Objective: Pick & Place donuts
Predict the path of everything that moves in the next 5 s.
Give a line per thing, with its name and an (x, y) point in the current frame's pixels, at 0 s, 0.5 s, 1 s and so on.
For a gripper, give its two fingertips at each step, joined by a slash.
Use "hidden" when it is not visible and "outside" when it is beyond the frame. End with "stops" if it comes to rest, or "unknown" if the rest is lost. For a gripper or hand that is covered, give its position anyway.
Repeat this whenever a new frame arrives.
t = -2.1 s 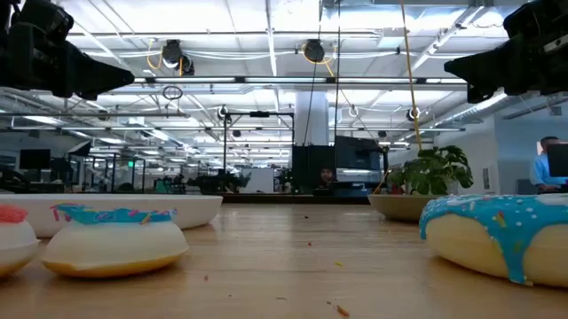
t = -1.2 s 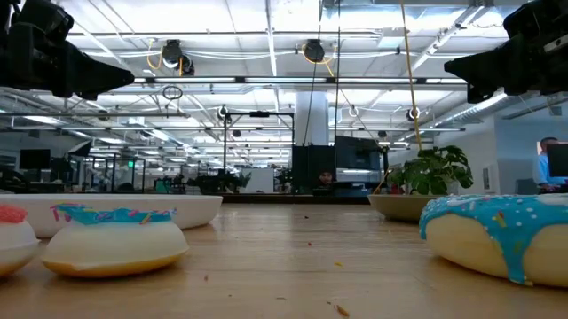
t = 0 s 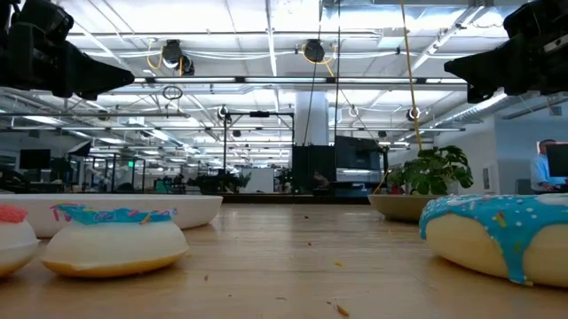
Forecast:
robot's left gripper: (136, 78)/(134, 76) (136, 78)/(134, 76) (136, 78)/(134, 76) (136, 78)/(134, 76) (136, 78)/(134, 76) (136, 78)/(134, 76) (139, 62)/(138, 59) (139, 76)/(138, 76) (135, 39)/(134, 36) (136, 44)/(135, 41) (136, 44)/(135, 41)
robot's right gripper: (449, 74)/(449, 74) (449, 74)/(449, 74) (449, 74)/(449, 74) (449, 74)/(449, 74) (449, 74)/(449, 74) (449, 68)/(449, 68) (450, 55)/(450, 55) (443, 39)/(443, 39) (505, 29)/(505, 29) outside outside/(540, 83)

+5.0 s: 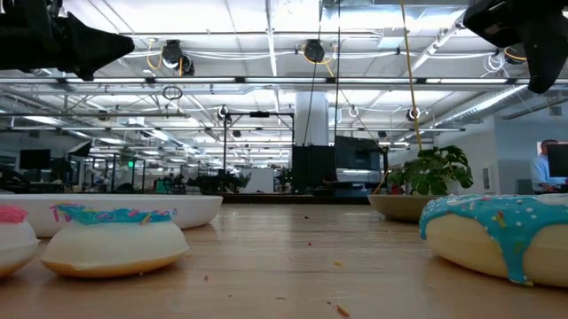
pale donut with thin icing: hidden hidden hidden hidden hidden hidden hidden hidden (540, 24) (496, 72) (453, 120)
robot's left gripper: (136, 44)/(135, 41) (136, 45)/(135, 42) (137, 50)/(136, 47) (137, 51)/(136, 48) (137, 51)/(136, 48) (137, 51)/(136, 48) (138, 54)/(137, 52) stops
robot's right gripper: outside/(540, 83) outside outside/(538, 138) outside/(532, 169) outside/(538, 187) outside/(558, 222) outside (526, 54)/(522, 55) (522, 41)/(518, 43) (469, 57)/(467, 58) (401, 104)/(400, 105)

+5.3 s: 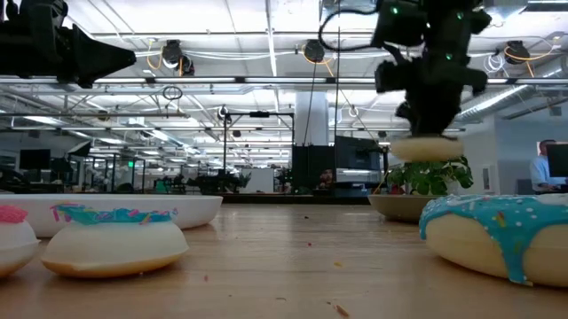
pale donut with thin icing: (427, 149) (448, 194) (451, 199) (443, 199) stops
robot's right gripper: (413, 144)/(412, 144) (434, 187)/(433, 187) (437, 191)/(431, 188) (426, 173)/(415, 169) (448, 112)/(433, 114) (513, 36)/(512, 36) (533, 21)/(532, 21) outside outside outside outside

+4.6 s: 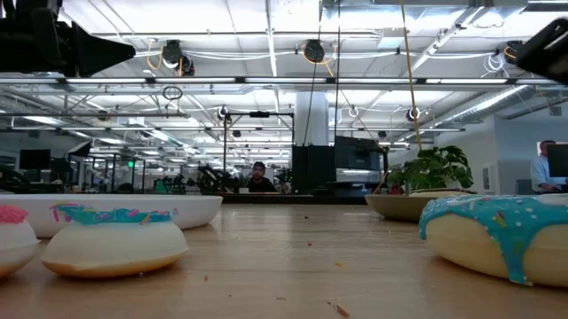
large pink-glazed donut: hidden hidden hidden hidden hidden hidden (491, 37) (495, 128) (523, 177) (523, 180) (525, 189)
robot's right gripper: outside outside outside outside outside outside (466, 47)/(465, 48) (481, 132)/(480, 132) (508, 172)/(507, 172) (505, 171)/(504, 172) (513, 184)/(512, 184)

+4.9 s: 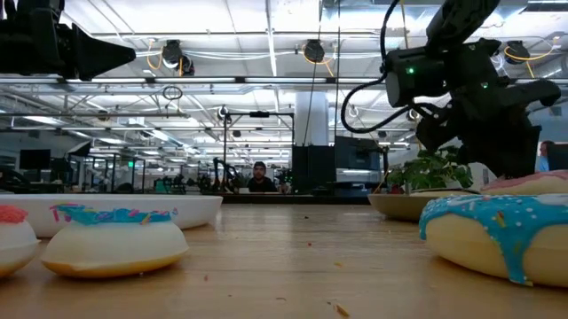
pale donut with thin icing: (446, 199) (427, 196) stops
large pink-glazed donut: (530, 189) (507, 192) (511, 190) (506, 189) stops
tan plate: (465, 208) (449, 206) stops
robot's right gripper: (513, 182)/(512, 183) (490, 188)/(486, 189) (492, 188)/(479, 189) (475, 165)/(459, 169) (453, 139)/(439, 144) (395, 35)/(388, 42) outside outside outside outside outside

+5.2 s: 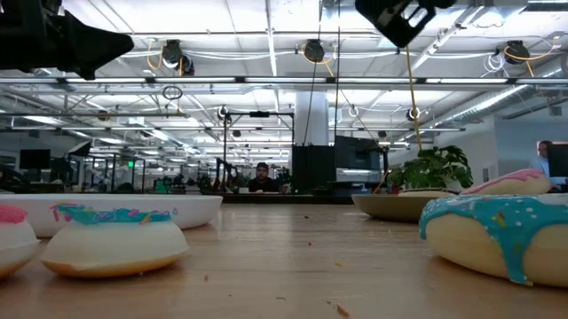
large blue-glazed donut with sprinkles: (518, 238) (518, 238) (518, 238) (518, 238) (518, 238) (513, 234) (496, 224) hidden hidden (393, 84) (392, 146)
robot's left gripper: (136, 43)/(134, 40) (136, 46)/(135, 43) (137, 49)/(136, 46) (137, 51)/(136, 48) (137, 52)/(136, 48) (137, 52)/(136, 49) (138, 52)/(136, 49) (138, 53)/(136, 50) (138, 53)/(136, 50) (138, 56)/(137, 53) (138, 57)/(137, 54)
robot's right gripper: (404, 2)/(404, 2) outside outside/(500, 74) (474, 89)/(409, 104) (499, 172)/(427, 168) (521, 245)/(445, 228) (464, 207)/(456, 206) outside outside (390, 89)/(390, 89) (387, 148)/(386, 149)

